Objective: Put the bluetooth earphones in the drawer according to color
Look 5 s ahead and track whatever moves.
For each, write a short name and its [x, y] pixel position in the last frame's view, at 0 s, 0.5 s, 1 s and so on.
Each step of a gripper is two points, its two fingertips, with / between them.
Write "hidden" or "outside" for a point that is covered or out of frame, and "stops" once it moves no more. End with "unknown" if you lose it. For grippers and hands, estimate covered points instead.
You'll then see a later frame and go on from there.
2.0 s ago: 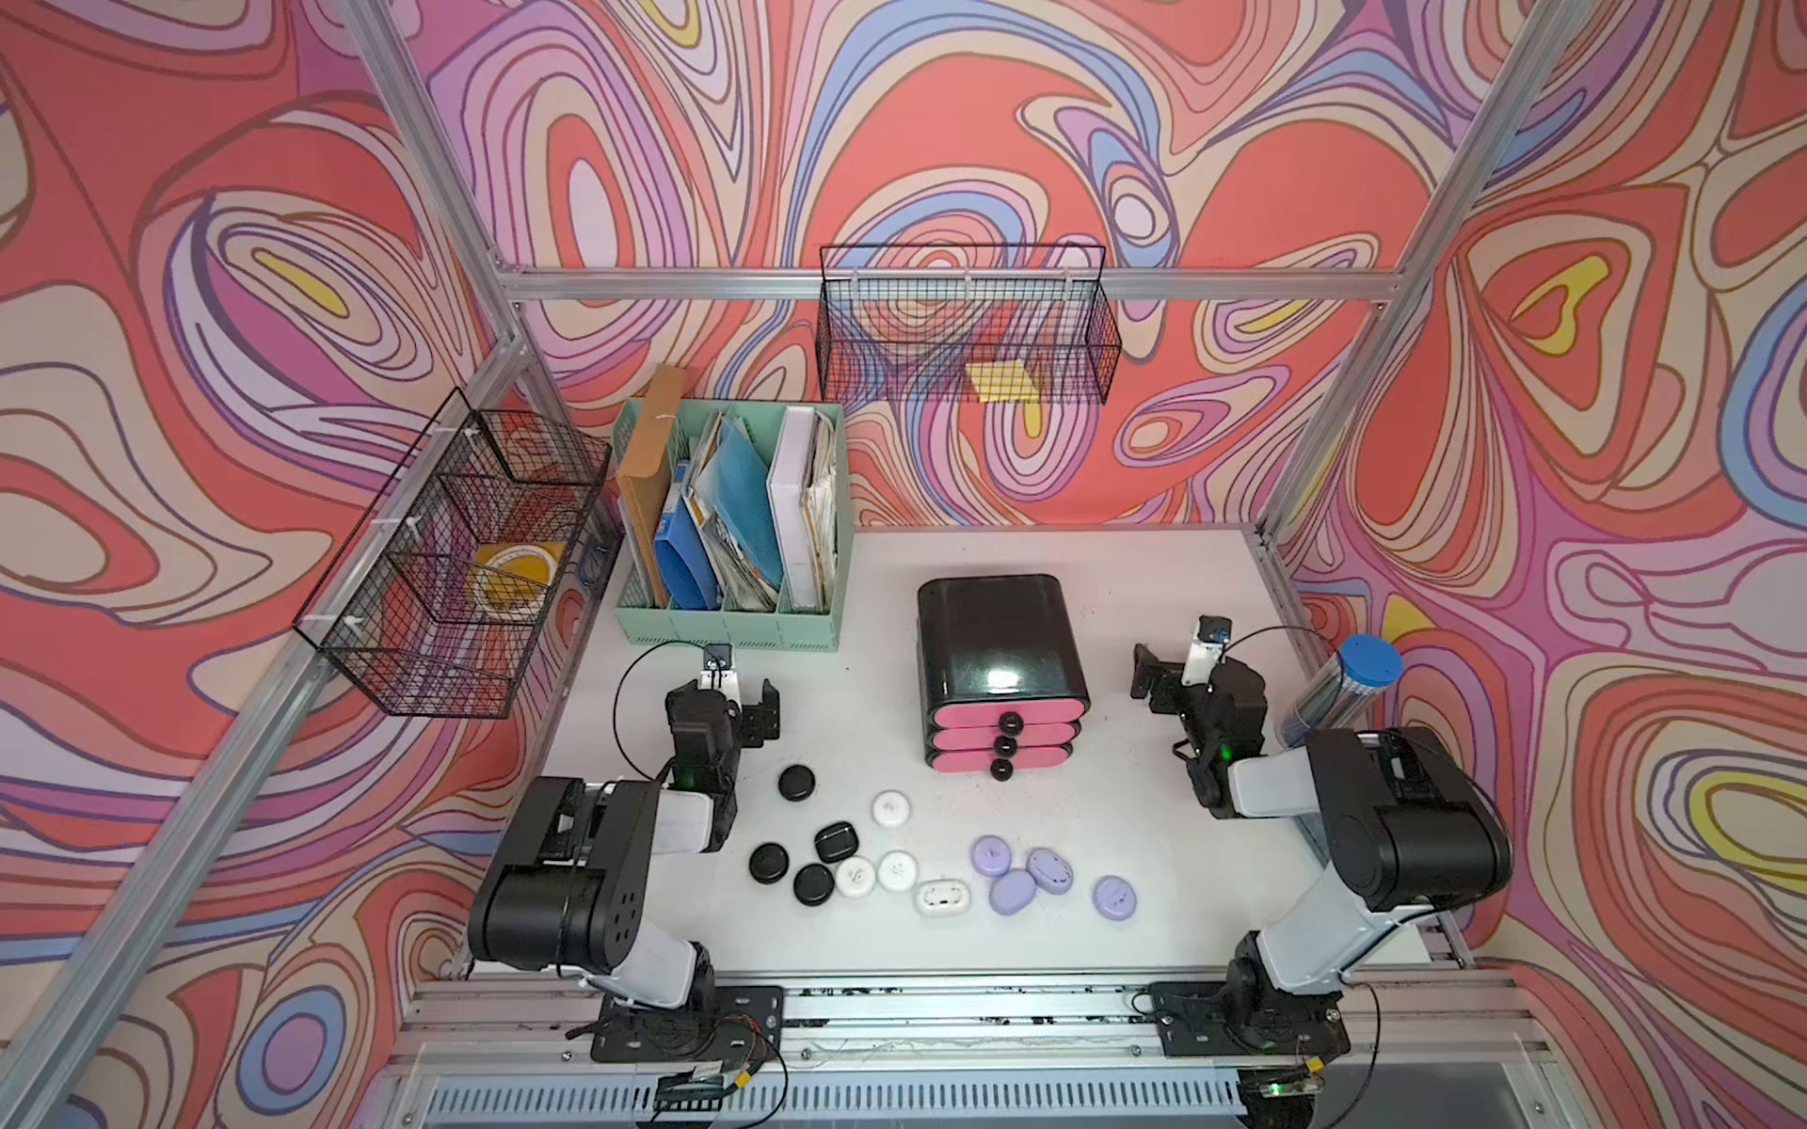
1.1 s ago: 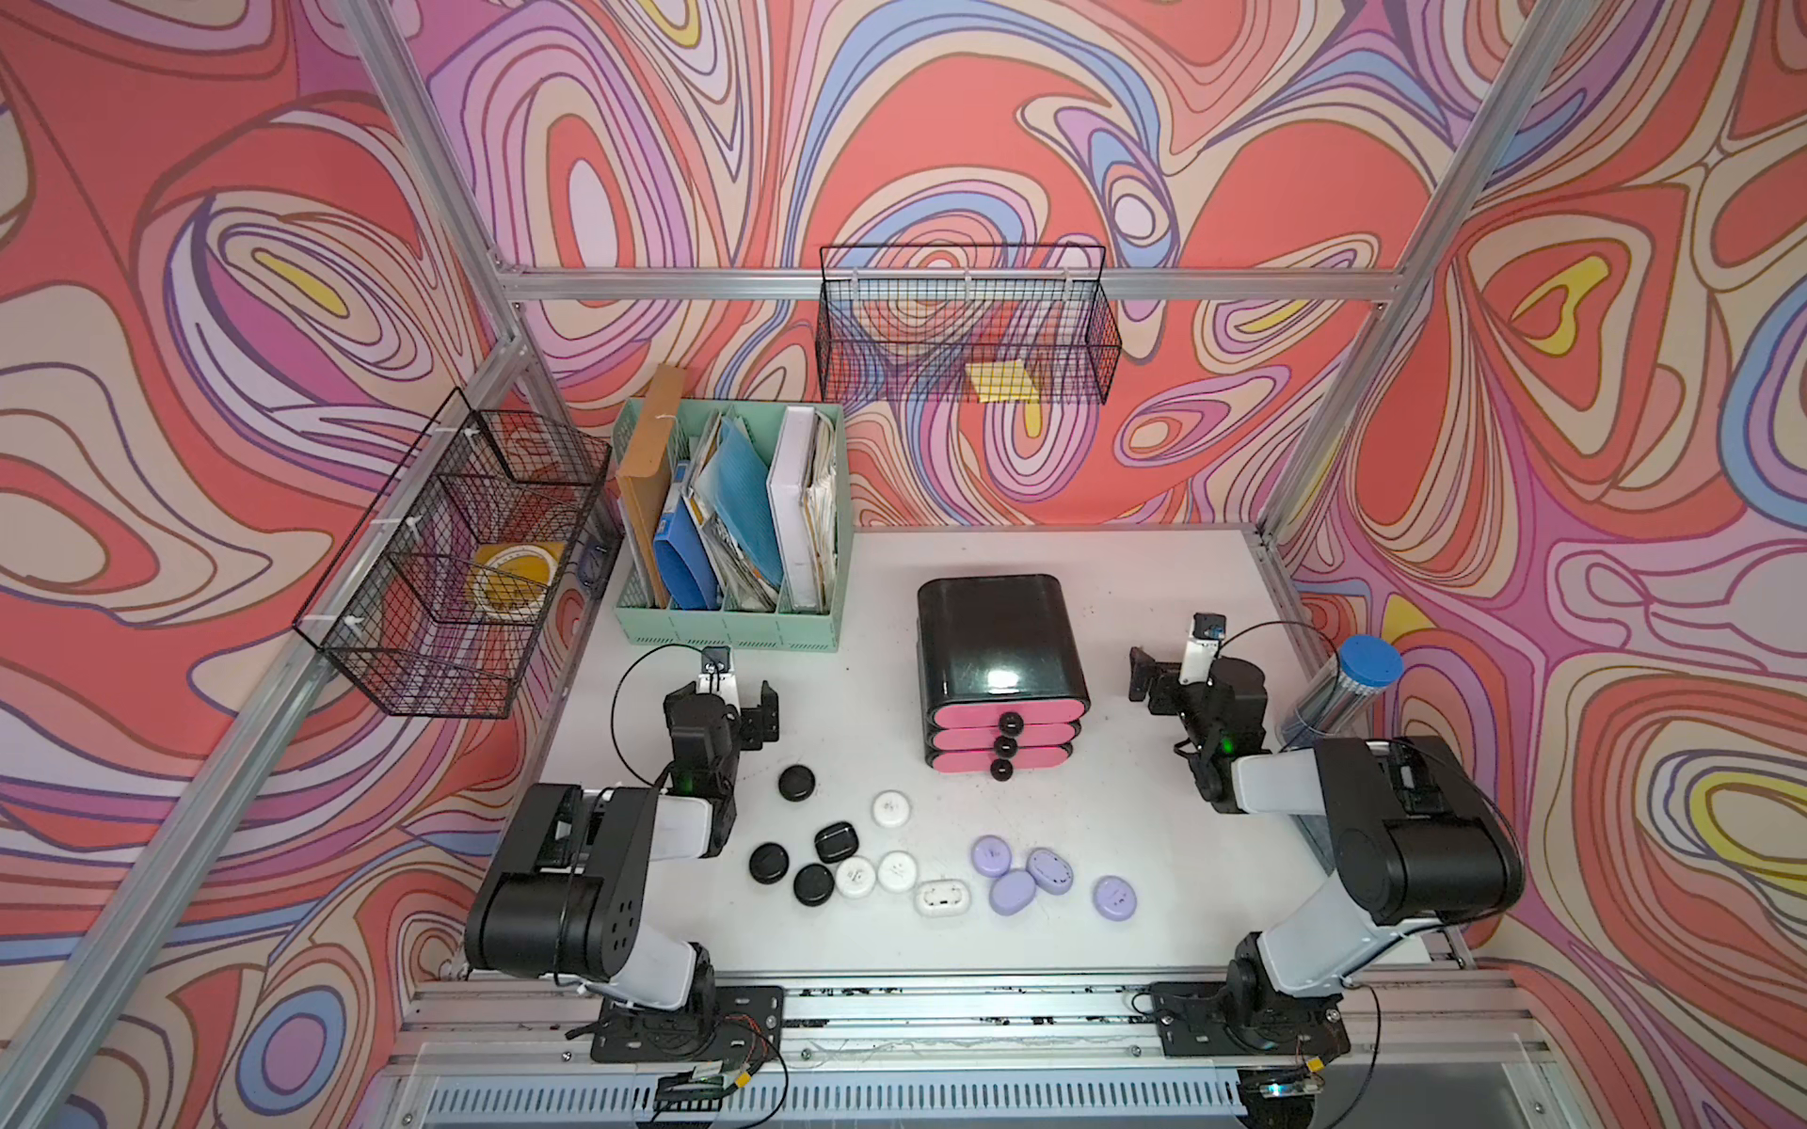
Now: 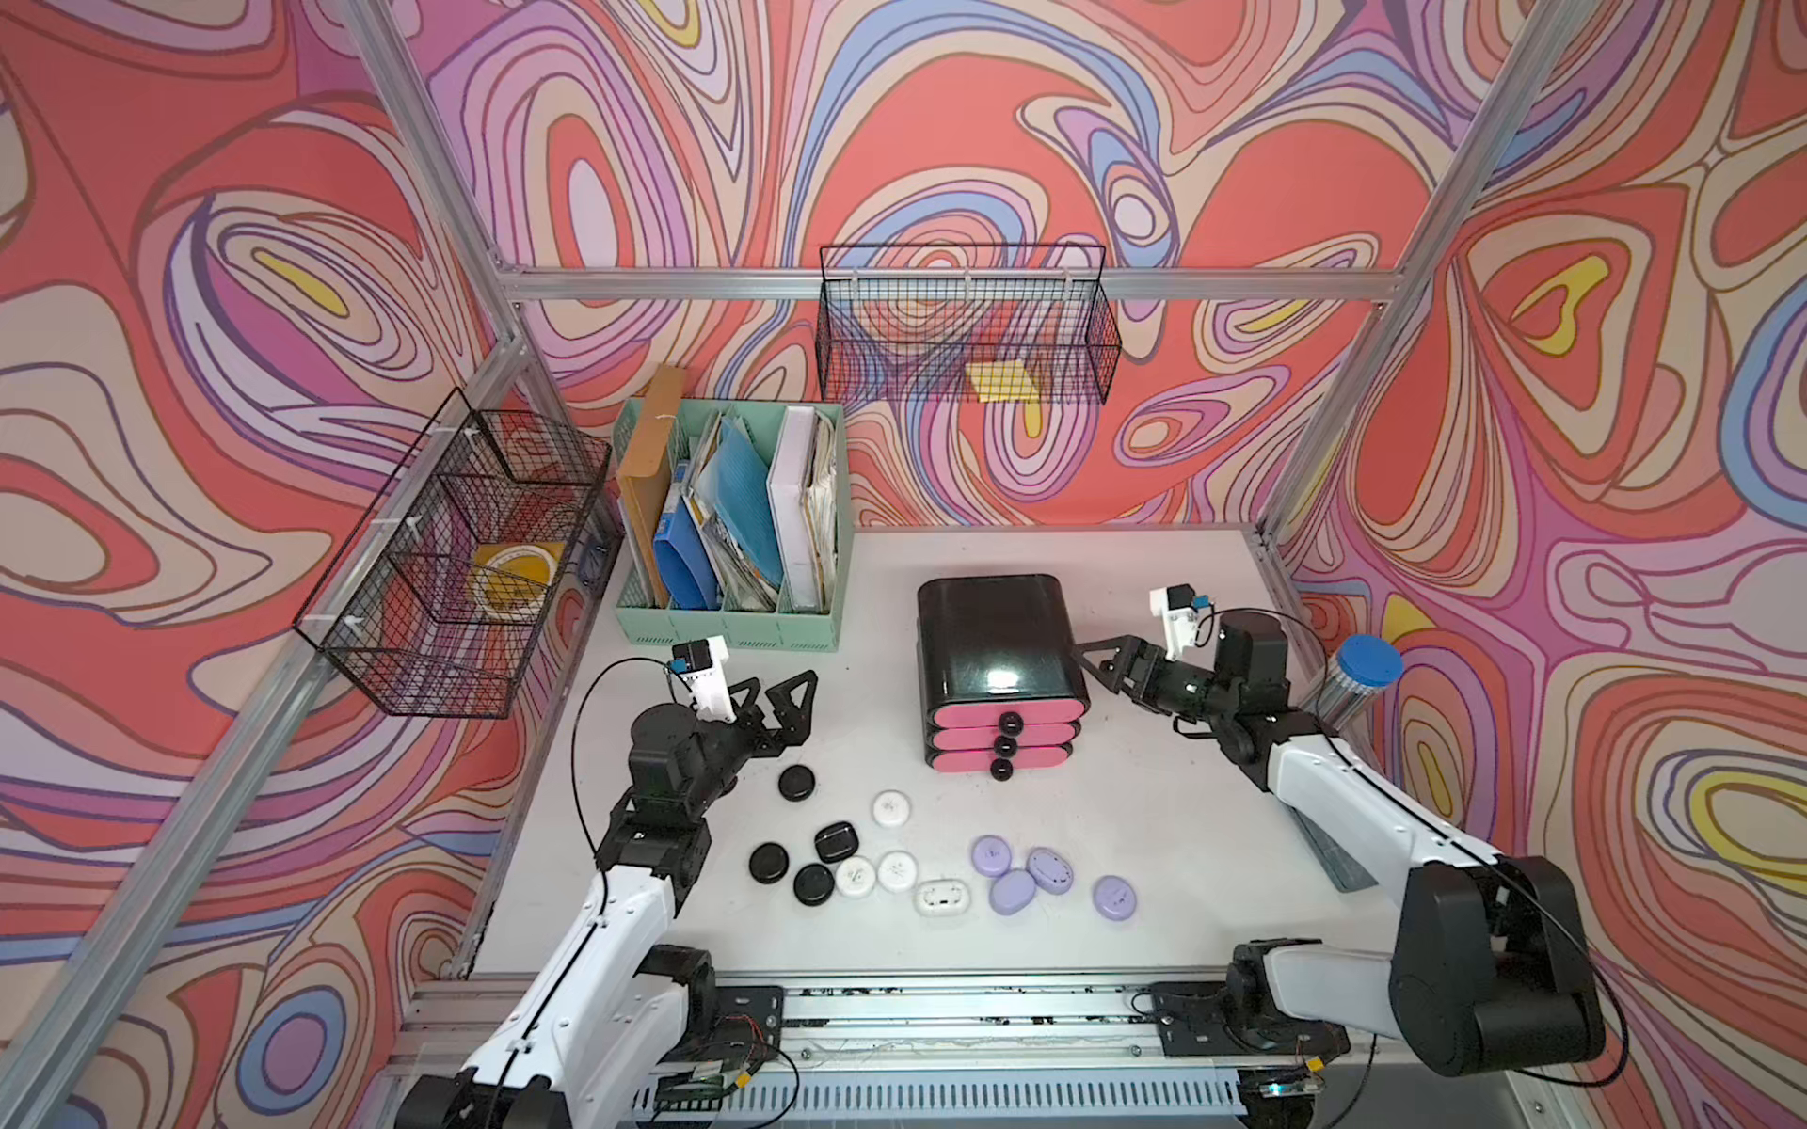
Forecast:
black cabinet with pink drawers: [1002, 669] [957, 655] [952, 652] [952, 652] [940, 635] [935, 624] stops
pink drawer with black knob: [1002, 658] [960, 641] [954, 638] [954, 638] [943, 618] stops
robot's left gripper: [760, 683]/[813, 677] [788, 700]/[833, 690] [804, 700]/[843, 686] [809, 706]/[846, 690] [801, 709]/[841, 692] stops
robot's right gripper: [1074, 651]/[1100, 667] [1017, 620]/[1033, 632] [1056, 634]/[1089, 645] [1017, 697]/[1041, 699] [987, 659]/[1008, 664] [982, 655]/[1003, 658] [951, 662]/[971, 664] [951, 656]/[976, 658] [949, 658]/[969, 660] [951, 658]/[969, 660] [973, 690]/[985, 692]

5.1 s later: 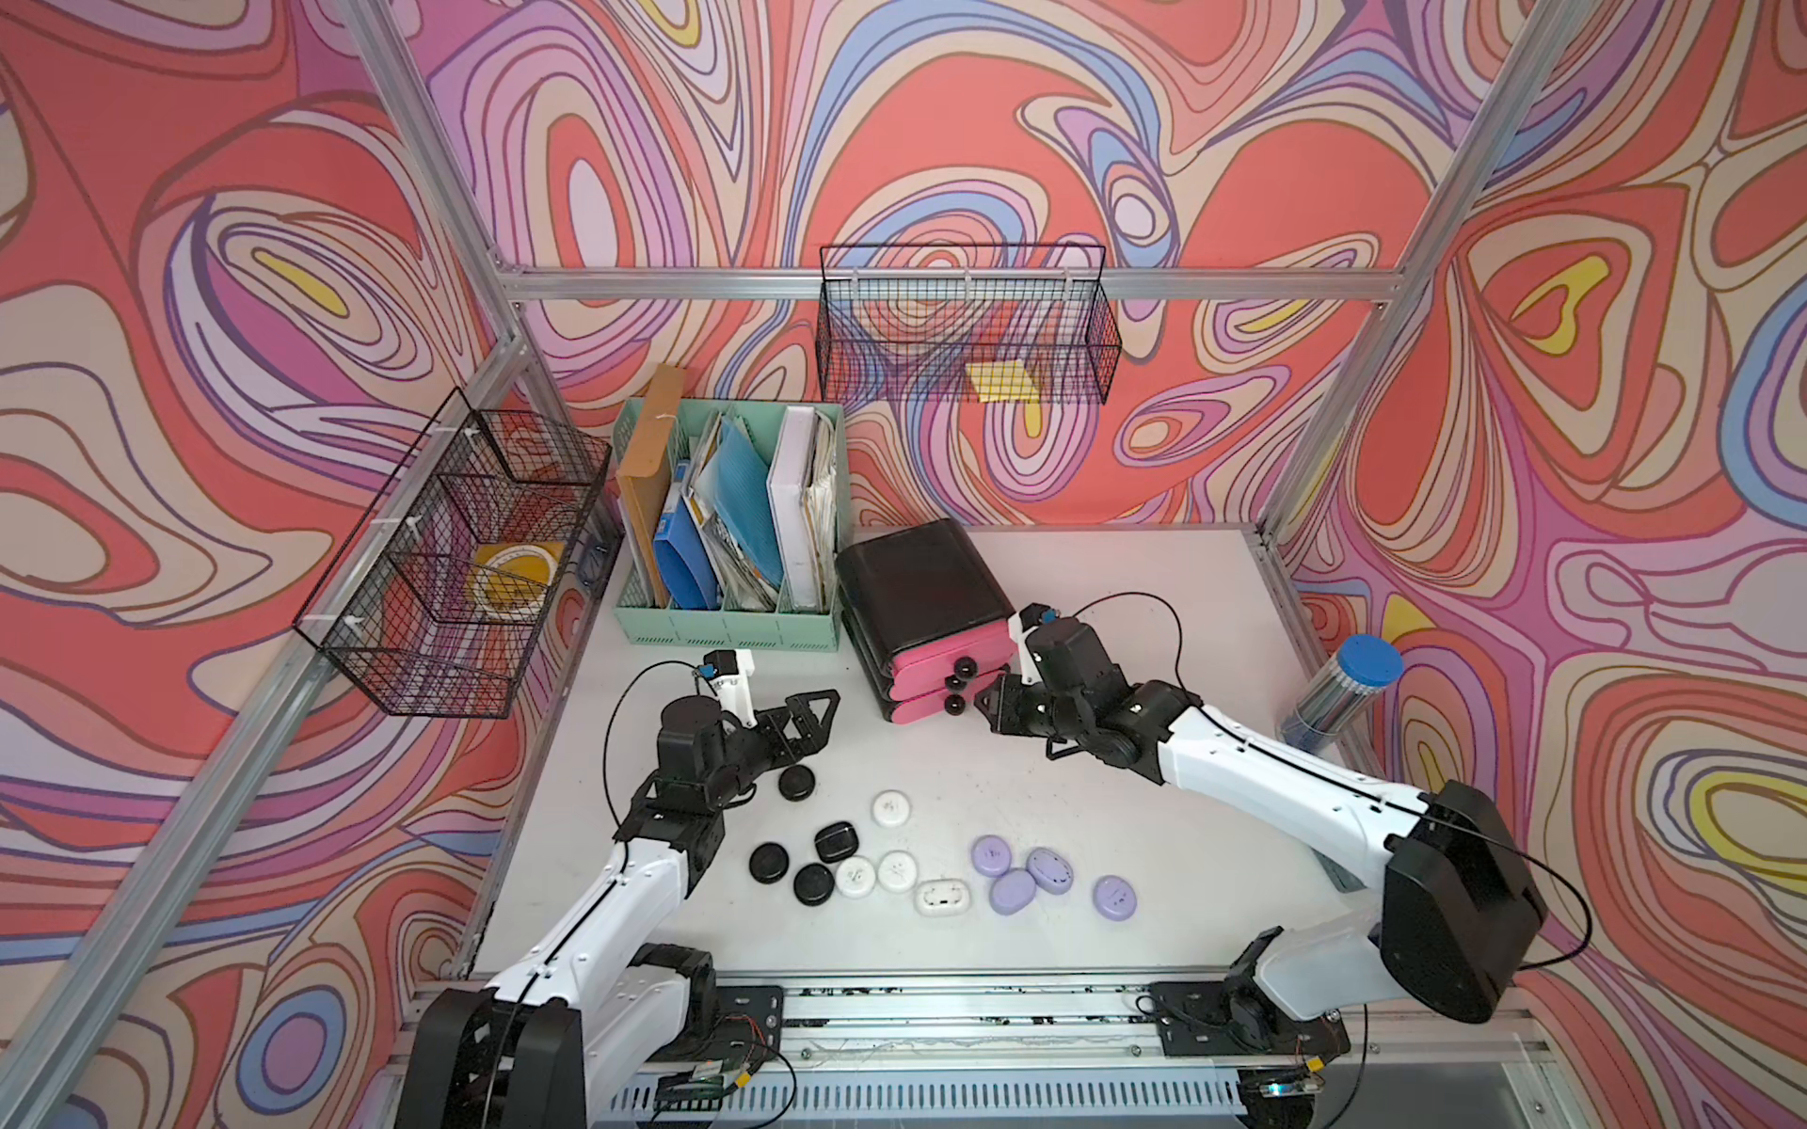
pink drawer with black knob: [932, 612] [932, 612] [932, 612] [932, 612] [932, 612] [931, 612] [928, 604] [926, 601] [936, 618] [952, 645] [961, 658]
robot's right gripper: [978, 700]/[989, 701] [967, 699]/[1017, 705] [984, 647]/[1044, 671] [964, 643]/[1014, 679] [955, 644]/[989, 668] [951, 665]/[983, 667] [950, 658]/[976, 658] [951, 654]/[972, 653] [968, 679]/[989, 678] [993, 713]/[1014, 712] [997, 715]/[1033, 714]

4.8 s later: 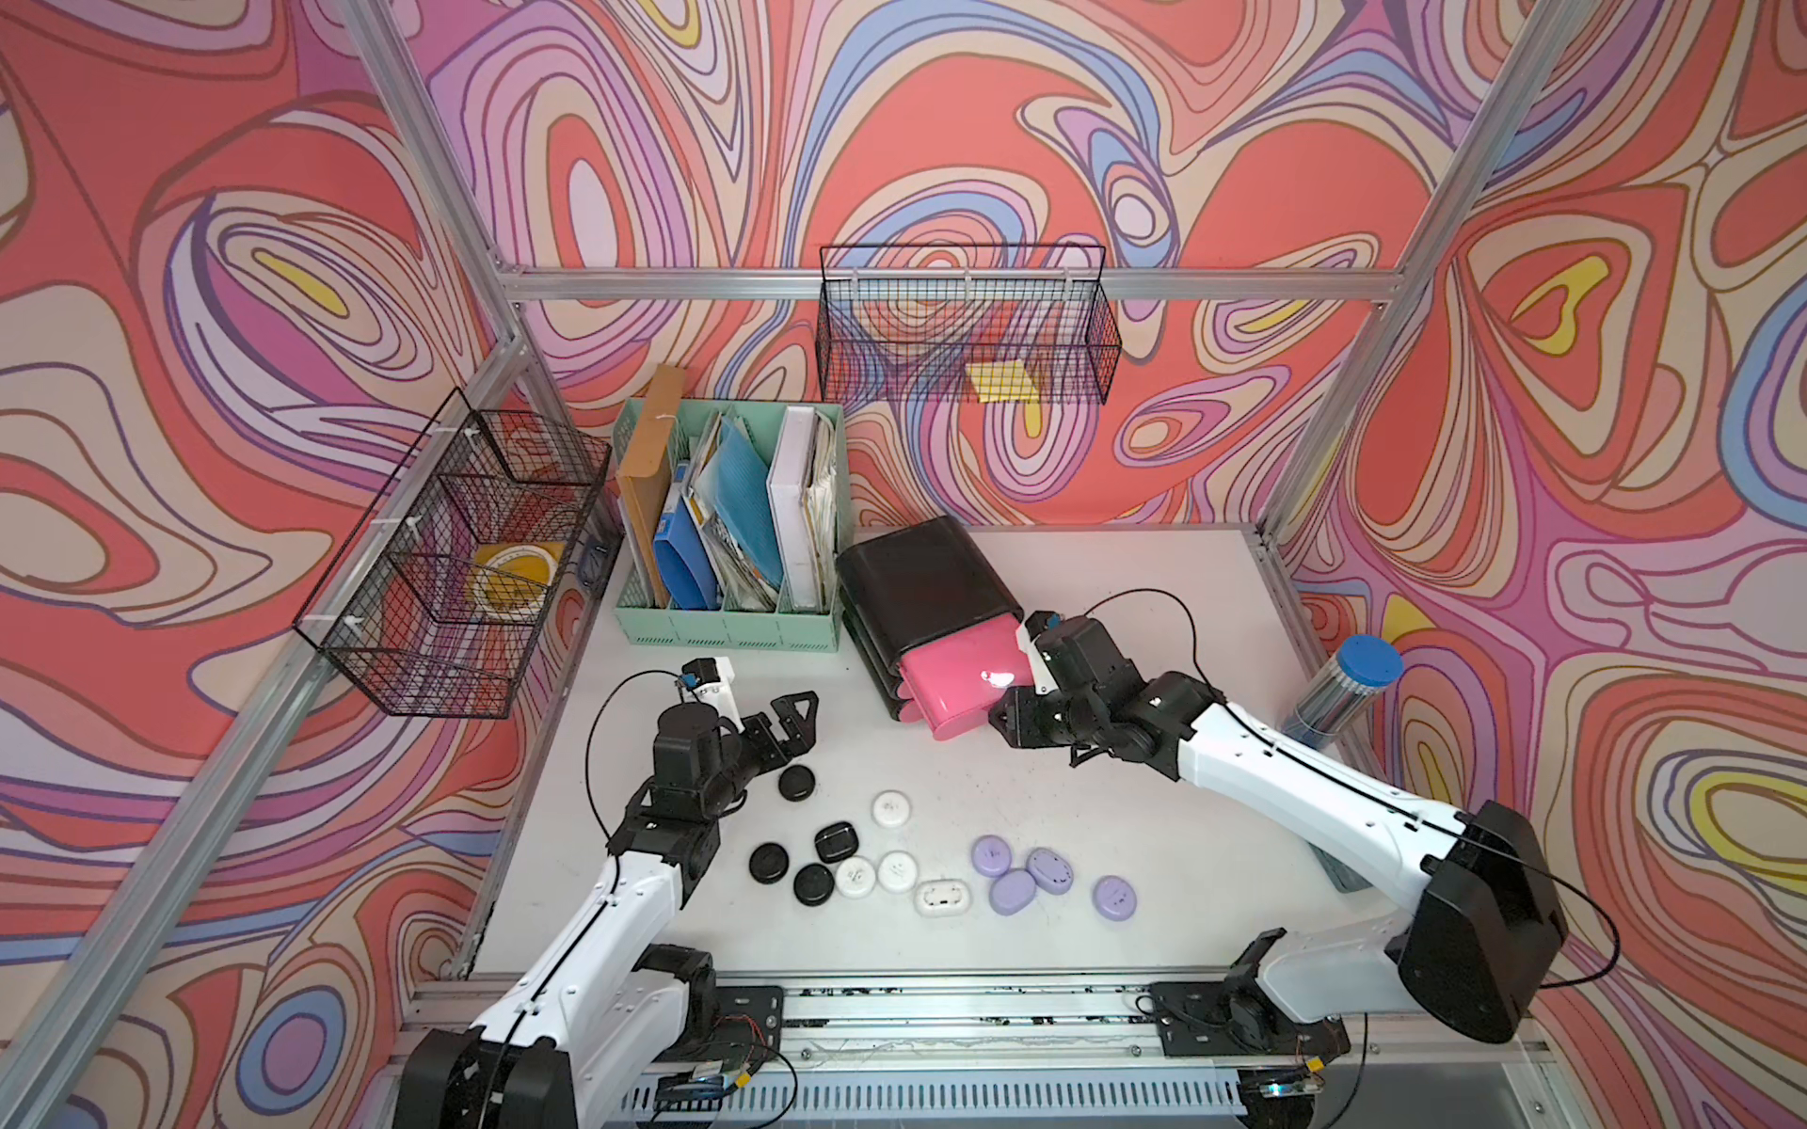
black cabinet with pink drawers: [923, 618] [923, 618] [923, 618] [923, 618] [928, 618] [929, 618] [939, 634] [950, 666] [943, 677] [949, 673] [979, 653]
pink drawer with black knob: [957, 655] [968, 663] [968, 663] [954, 639] [934, 606] [932, 601] [944, 618] [958, 653] [952, 666] [957, 662] [983, 639]
robot's left gripper: [763, 719]/[814, 697] [760, 719]/[812, 698] [773, 716]/[824, 694] [820, 646]/[873, 627] [874, 563]/[933, 549] [901, 514]/[961, 511] [901, 525]/[961, 527] [915, 583]/[974, 581] [862, 585]/[929, 576] [862, 693]/[915, 671] [910, 653]/[944, 629]
robot's right gripper: [994, 716]/[1019, 716] [1005, 705]/[1056, 706] [1020, 672]/[1067, 695] [993, 650]/[1024, 675] [975, 629]/[995, 650] [986, 636]/[1009, 658] [987, 683]/[1009, 709] [1018, 701]/[1047, 723] [1007, 624]/[1045, 634] [978, 620]/[1010, 632] [1008, 609]/[1039, 623]

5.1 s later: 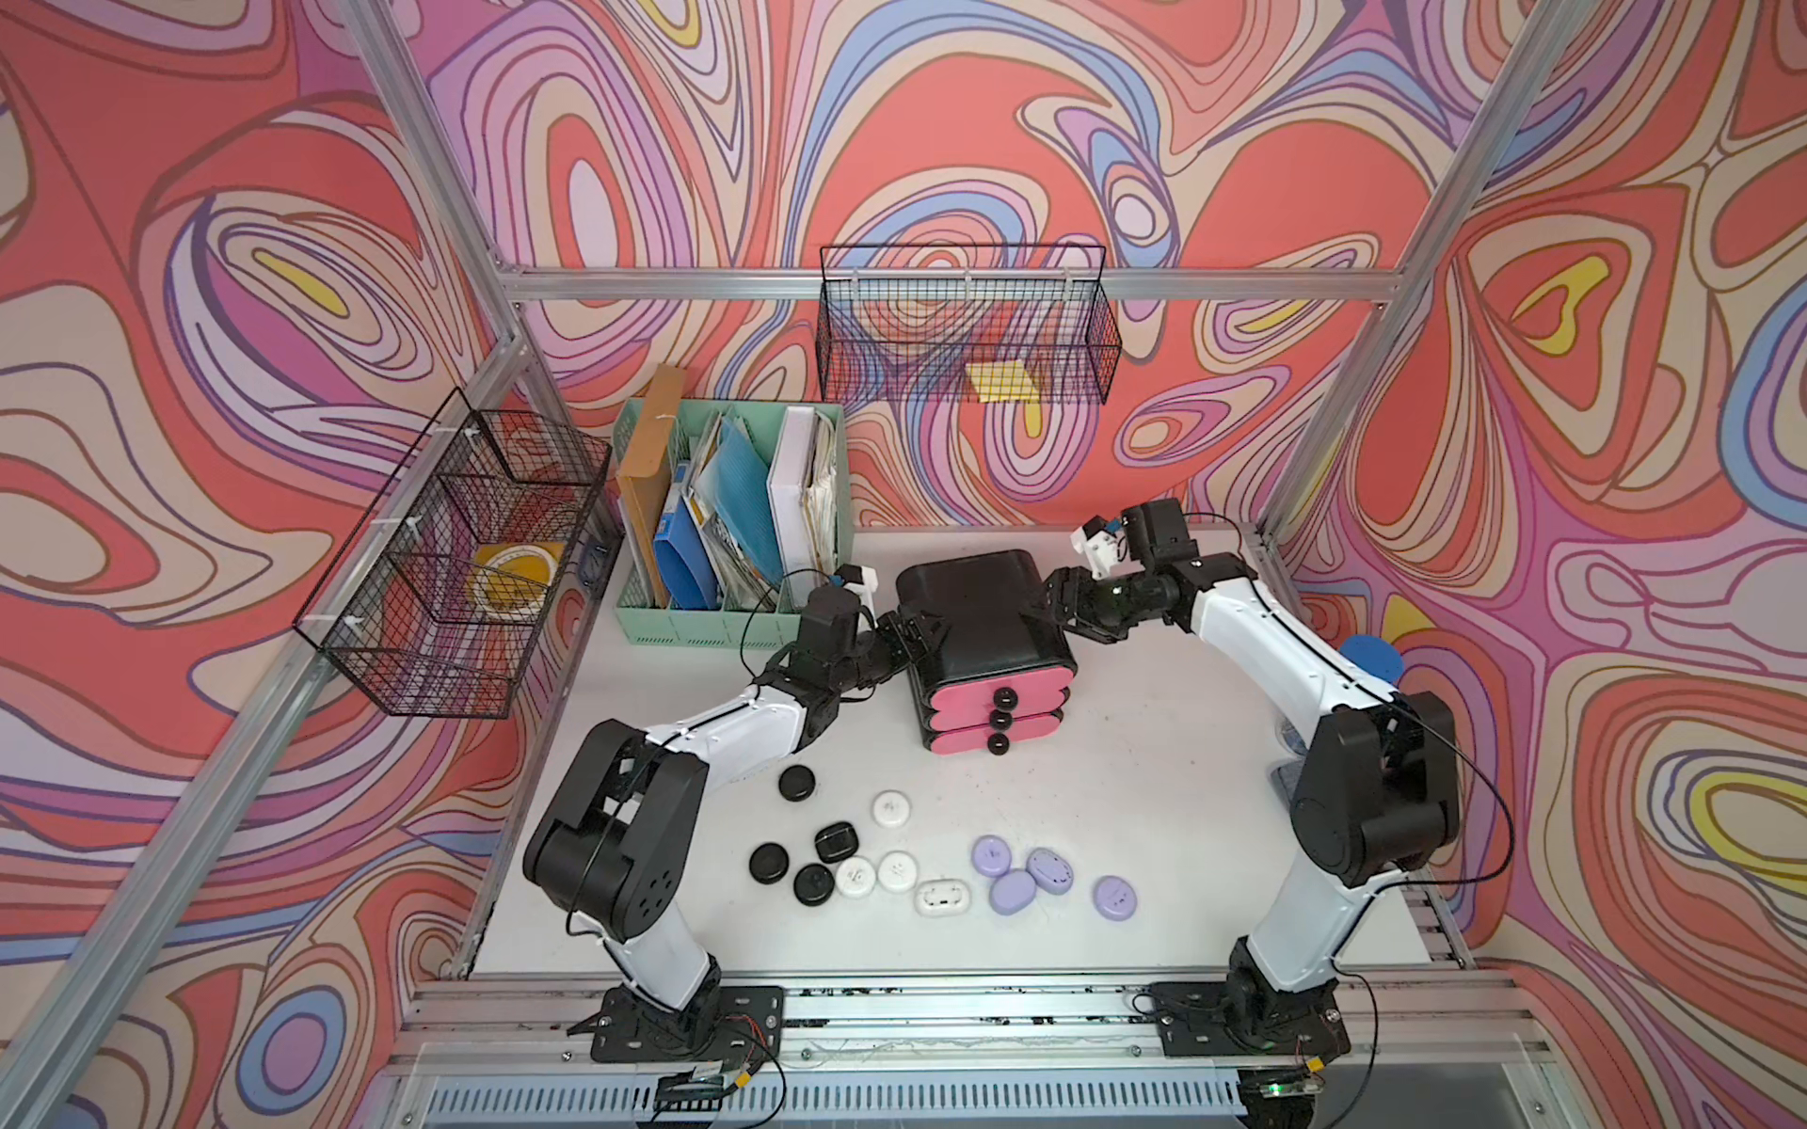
black cabinet with pink drawers: [985, 649] [994, 649] [957, 644] [980, 692] [980, 692] [980, 692] [985, 669] [1016, 646] [1005, 666] stops
pink drawer with black knob: [988, 635] [994, 635] [940, 632] [935, 677] [935, 677] [935, 677] [940, 663] [1048, 629] [1008, 652] stops
robot's left gripper: [921, 645]/[953, 622] [929, 642]/[955, 620] [877, 645]/[900, 624] [865, 731]/[896, 710] [850, 721]/[893, 698] [891, 658]/[949, 647] [923, 651]/[962, 636] [935, 669]/[960, 646] [885, 732]/[917, 706] [889, 680]/[940, 663] [916, 672]/[979, 662]
robot's right gripper: [1018, 609]/[1051, 623] [1030, 611]/[1063, 627] [980, 600]/[1010, 614] [916, 613]/[945, 622] [998, 592]/[1035, 604] [1027, 662]/[1062, 681] [1033, 629]/[1060, 645] [1025, 587]/[1050, 601] [985, 619]/[1011, 632] [1035, 669]/[1068, 675] [1024, 723]/[1052, 728]

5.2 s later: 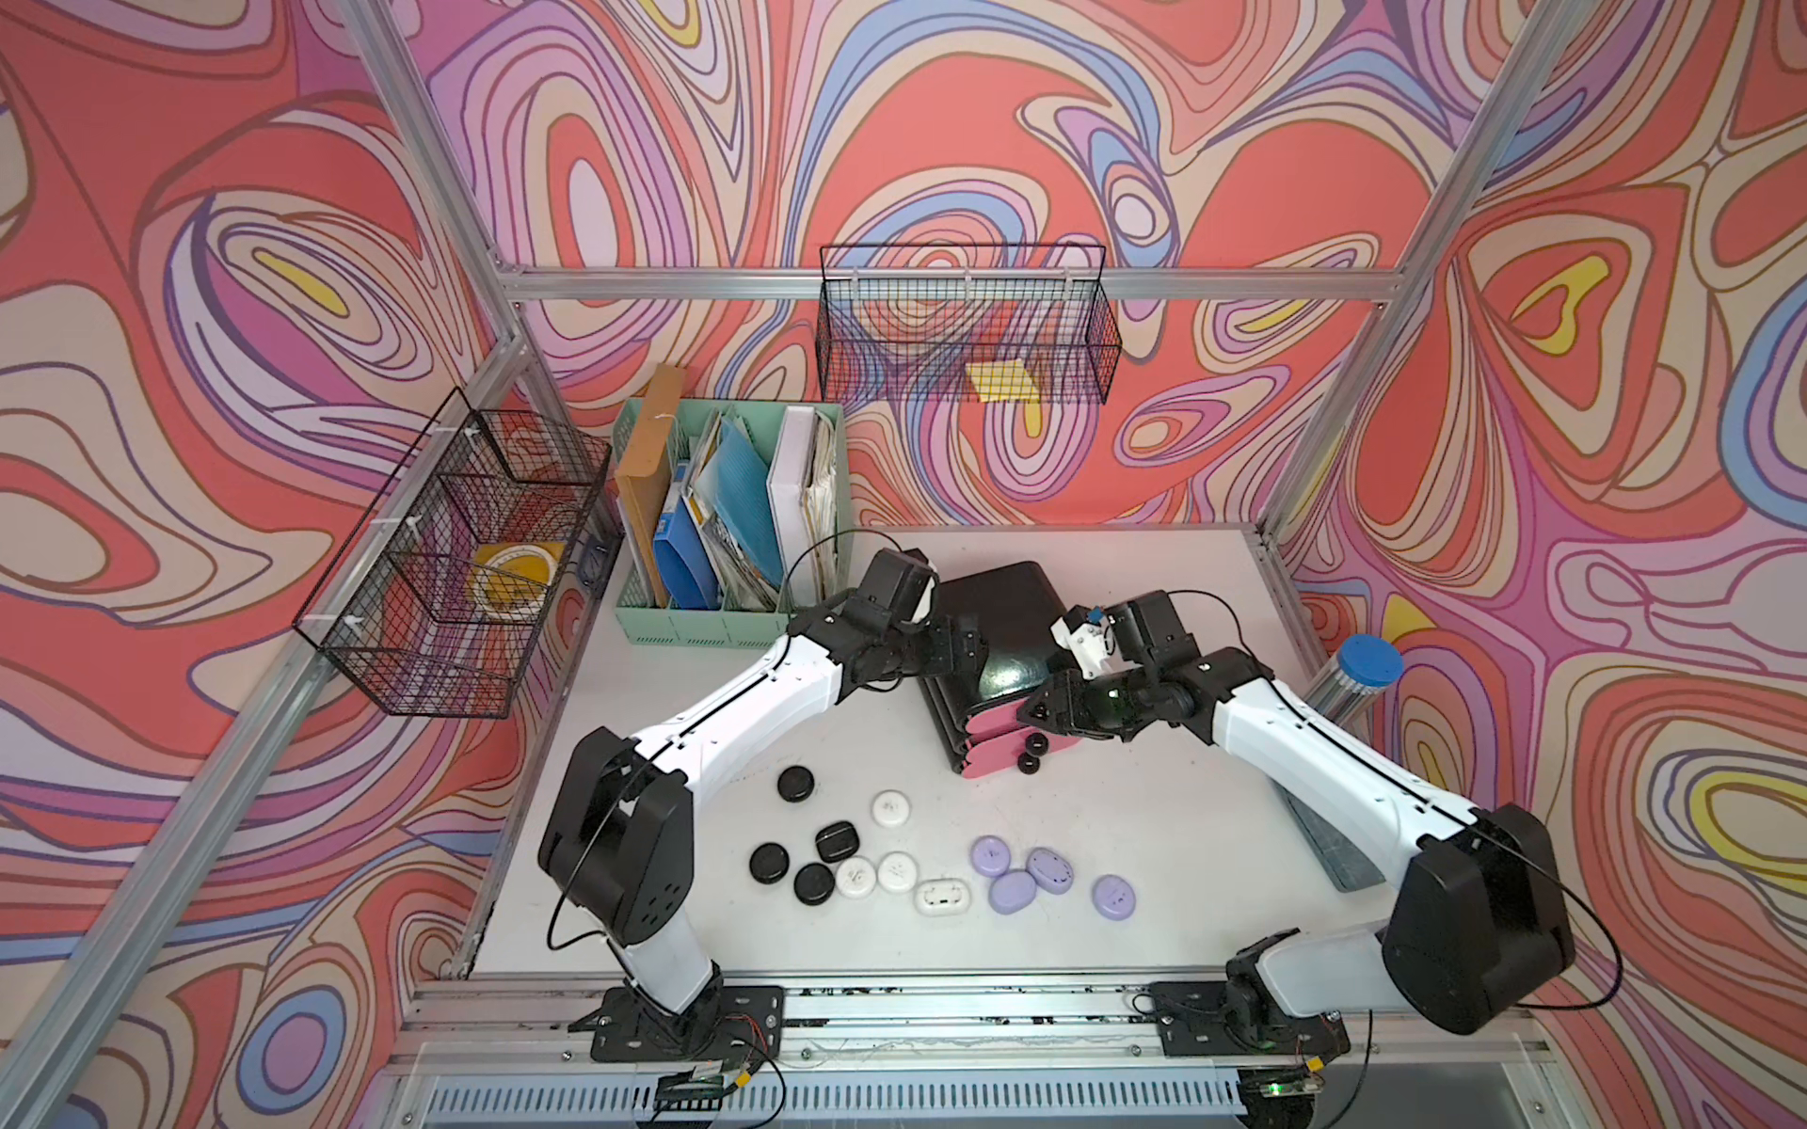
pink drawer with black knob: [1008, 652] [1001, 627] [1022, 681] [1033, 706] stops
round purple earphone case: [1115, 898] [1115, 898] [1115, 898] [1115, 898] [1115, 898] hidden hidden hidden hidden [1087, 841] [1076, 841]
robot's left gripper: [923, 655]/[986, 648] [921, 604]/[983, 596] [916, 600]/[978, 592] [903, 611]/[965, 600] [858, 653]/[923, 644] [857, 760]/[923, 759] [855, 759]/[921, 757] [854, 759]/[920, 757] [857, 764]/[923, 762] [865, 786]/[931, 790] [871, 807]/[938, 816]
robot's right gripper: [1020, 715]/[1046, 719] [1010, 679]/[1028, 683] [1030, 750]/[1048, 753] [1034, 753]/[1076, 761] [1084, 788]/[1133, 799] [1101, 875]/[1155, 893] [1090, 911]/[1146, 922] [1071, 892]/[1121, 903] [1086, 888]/[1126, 896] [1137, 807]/[1170, 816] [1129, 736]/[1173, 748]

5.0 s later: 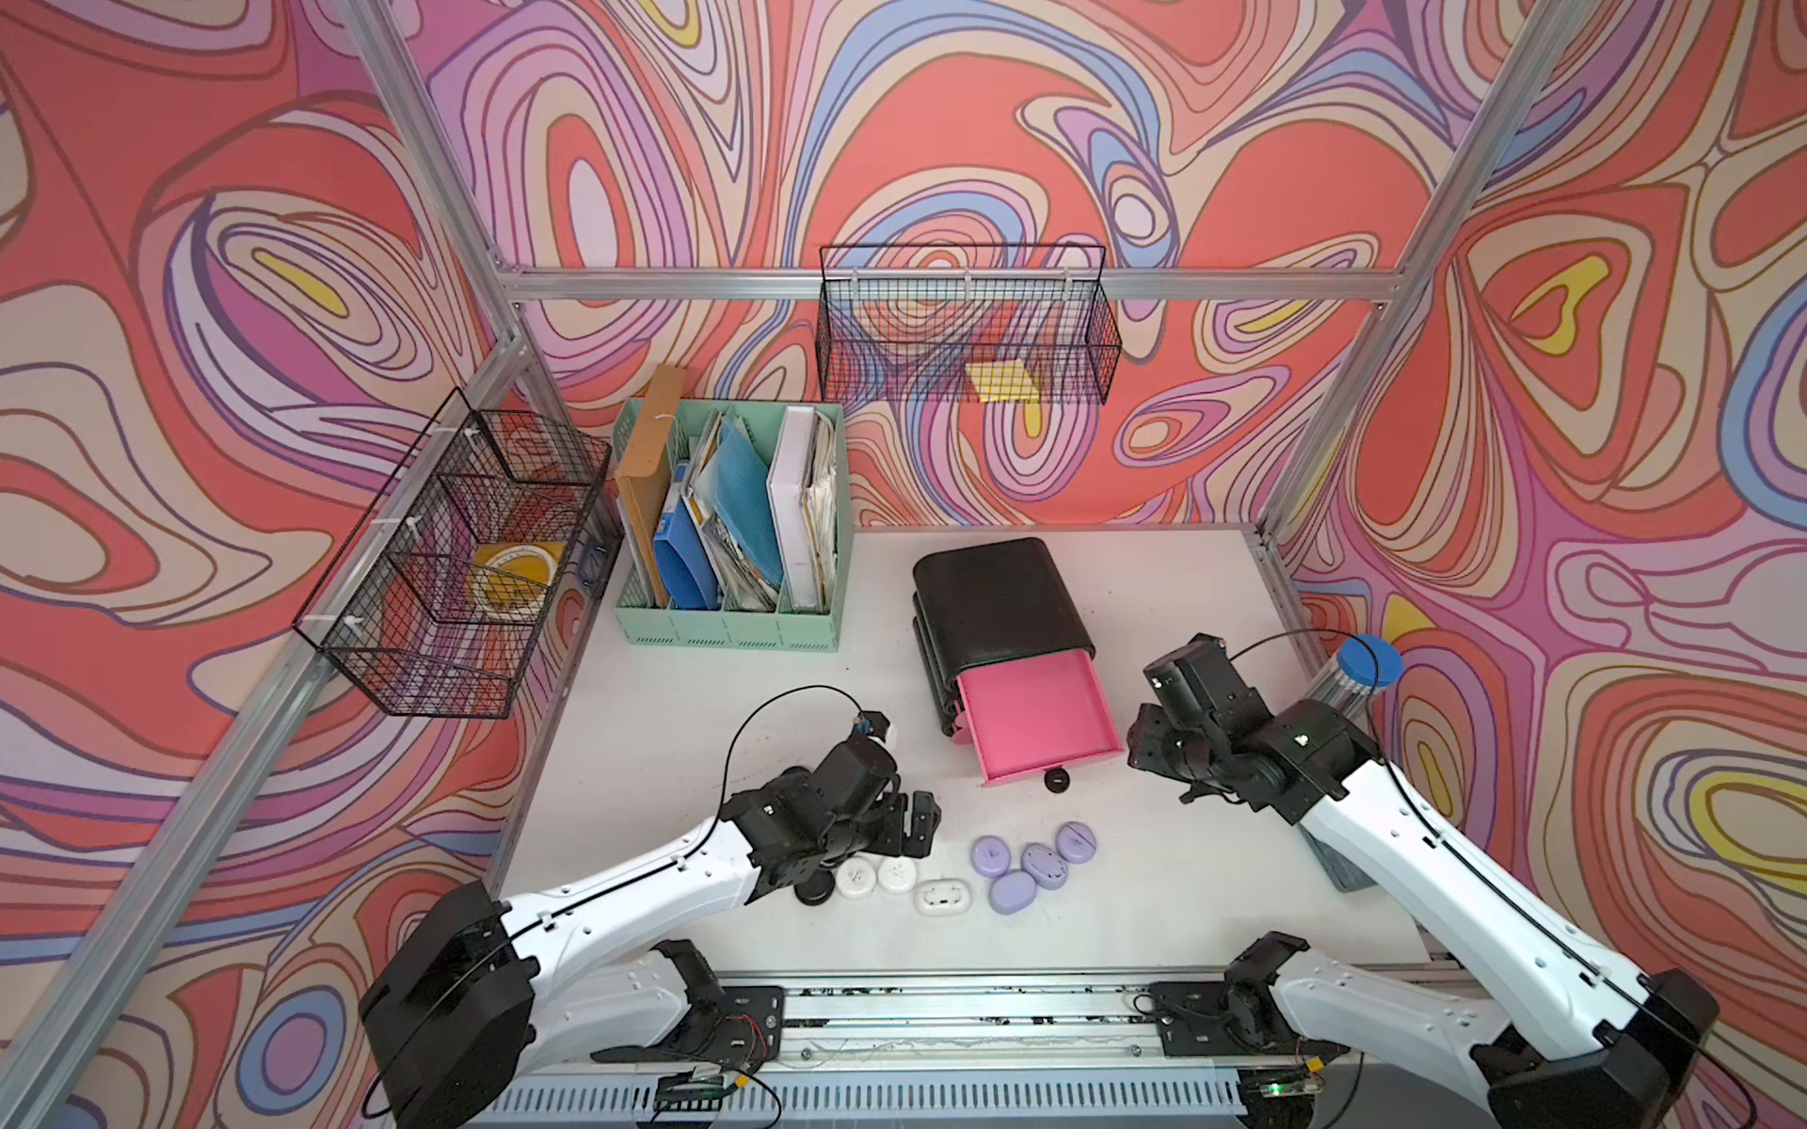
pink drawer with black knob: [1036, 711] [1036, 711] [1033, 710] [1017, 703] [1005, 697] stops
robot's left gripper: [871, 806]/[938, 815] [887, 691]/[950, 685] [928, 660]/[981, 643] [931, 618]/[983, 598] [872, 629]/[930, 610] [817, 721]/[878, 704] [811, 744]/[873, 727] [811, 745]/[872, 728] [810, 744]/[871, 727] [808, 749]/[869, 733] [797, 785]/[858, 768]
robot's right gripper: [1132, 736]/[1176, 748] [1128, 667]/[1167, 682] [1091, 652]/[1124, 664] [1074, 618]/[1105, 629] [1104, 688]/[1141, 700] [1067, 799]/[1113, 807] [1067, 838]/[1112, 845] [1068, 849]/[1118, 854] [1067, 836]/[1110, 841] [1077, 807]/[1117, 812] [1051, 704]/[1093, 705]

